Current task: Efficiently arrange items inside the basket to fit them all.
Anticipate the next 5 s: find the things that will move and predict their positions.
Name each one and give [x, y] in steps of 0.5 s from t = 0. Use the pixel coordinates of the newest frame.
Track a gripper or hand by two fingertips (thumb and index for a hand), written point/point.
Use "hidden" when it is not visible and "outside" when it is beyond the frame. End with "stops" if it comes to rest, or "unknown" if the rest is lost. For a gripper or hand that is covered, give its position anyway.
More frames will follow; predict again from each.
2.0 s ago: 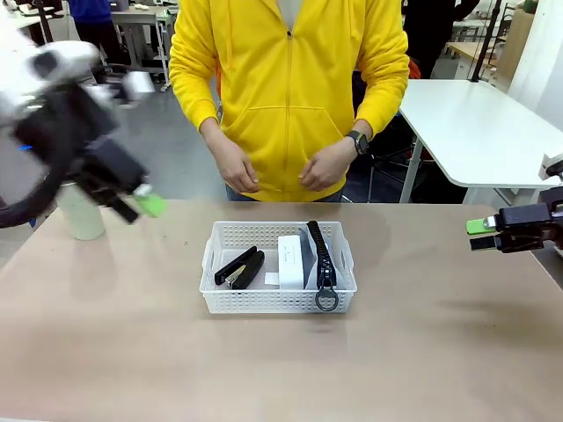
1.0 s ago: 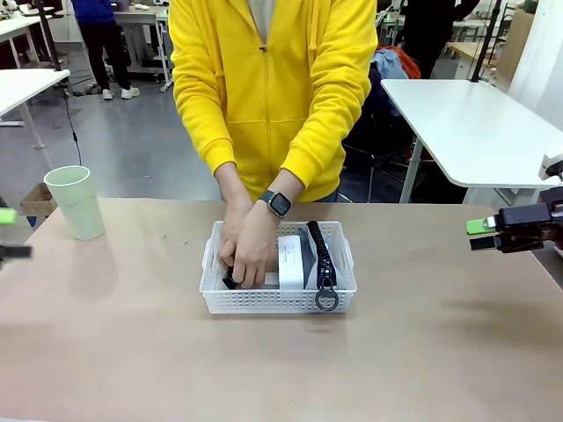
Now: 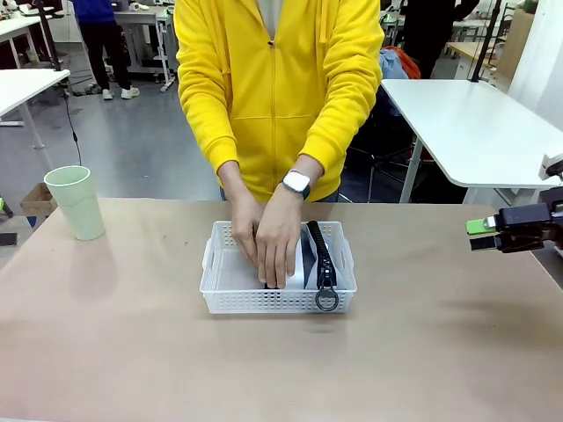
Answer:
hand on the left: [261, 251]/[259, 267] [235, 233]/[231, 248] [208, 215]/[203, 228] [202, 208]/[197, 222] [201, 208]/[195, 222] [212, 205]/[207, 219] [231, 205]/[226, 219] [239, 205]/[234, 219] [228, 205]/[223, 219] [219, 206]/[215, 220] [219, 206]/[215, 220]
hand on the right: [258, 262]/[262, 282] [281, 240]/[286, 257] [304, 217]/[309, 232] [317, 208]/[322, 222] [318, 210]/[323, 223] [317, 209]/[321, 223] [332, 208]/[336, 222] [343, 208]/[346, 222] [335, 208]/[339, 222] [327, 207]/[331, 221] [327, 207]/[331, 221]
robot's left gripper: [2, 209]/[17, 238] [2, 209]/[17, 238] [30, 213]/[40, 241] [37, 214]/[32, 233] [17, 207]/outside [21, 213]/outside [45, 228]/[34, 222] [45, 237]/[33, 221] [46, 236]/[34, 221] [57, 239]/[46, 224] [68, 245]/[59, 228]

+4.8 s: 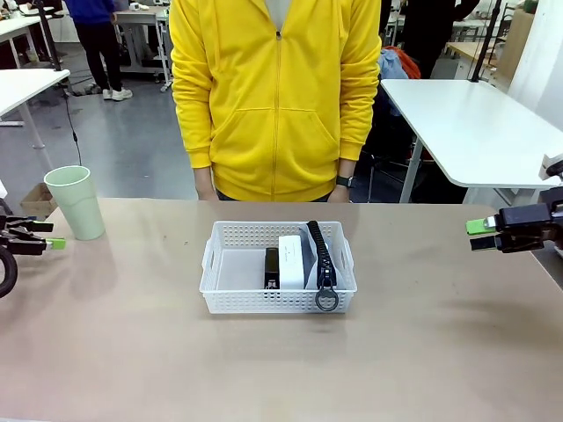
light green cup: [77, 203] [77, 203] [77, 203] [77, 203] [77, 203] [76, 203] [70, 206] [56, 230] [46, 236] [76, 236] [90, 234]
robot's left gripper: [66, 246]/[56, 229] [71, 241]/[61, 224] [83, 234]/[72, 217] [88, 223]/[77, 206] [90, 207]/[81, 193] [89, 205]/[82, 194] [86, 205]/[77, 189] [66, 230]/[68, 224] [43, 244]/[58, 217] [66, 247]/[83, 220] [69, 245]/[86, 219]

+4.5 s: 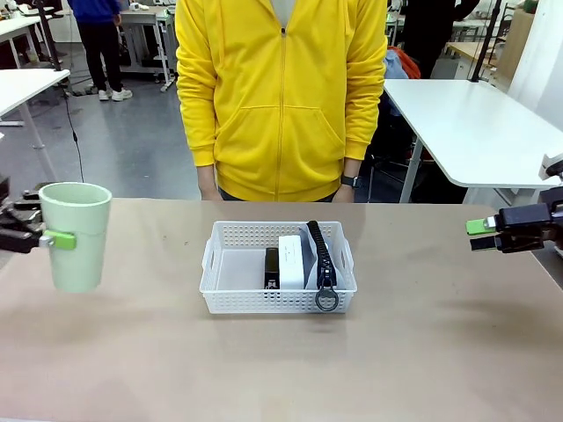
light green cup: [76, 236] [90, 234] [103, 233] [117, 232] [131, 231] [145, 230] [159, 228] [173, 227] [197, 232] [228, 242] [232, 251]
robot's left gripper: [66, 247]/[83, 220] [69, 245]/[86, 219] [73, 243]/[89, 218] [83, 228]/[93, 211] [137, 192]/[133, 189] [137, 192]/[133, 189] [152, 185]/[143, 188] [172, 209]/[153, 213] [225, 214]/[199, 222] [249, 226]/[219, 234] [249, 243]/[217, 248]

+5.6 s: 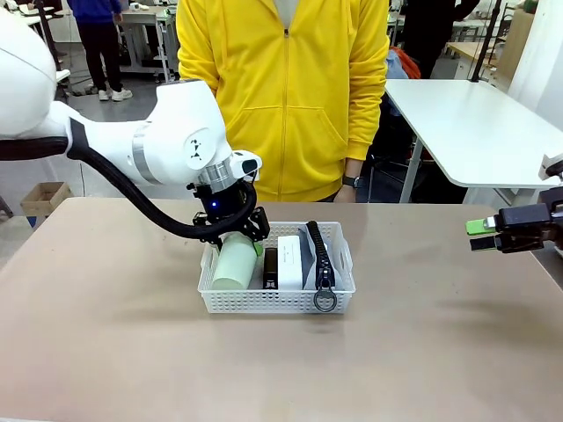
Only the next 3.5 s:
robot's left gripper: [259, 253]/[226, 254] [261, 256]/[228, 257] [263, 255]/[226, 256] [262, 242]/[224, 243] [224, 183]/[194, 198] [59, 161]/[69, 199] [22, 199]/[45, 235] [9, 189]/[35, 226]

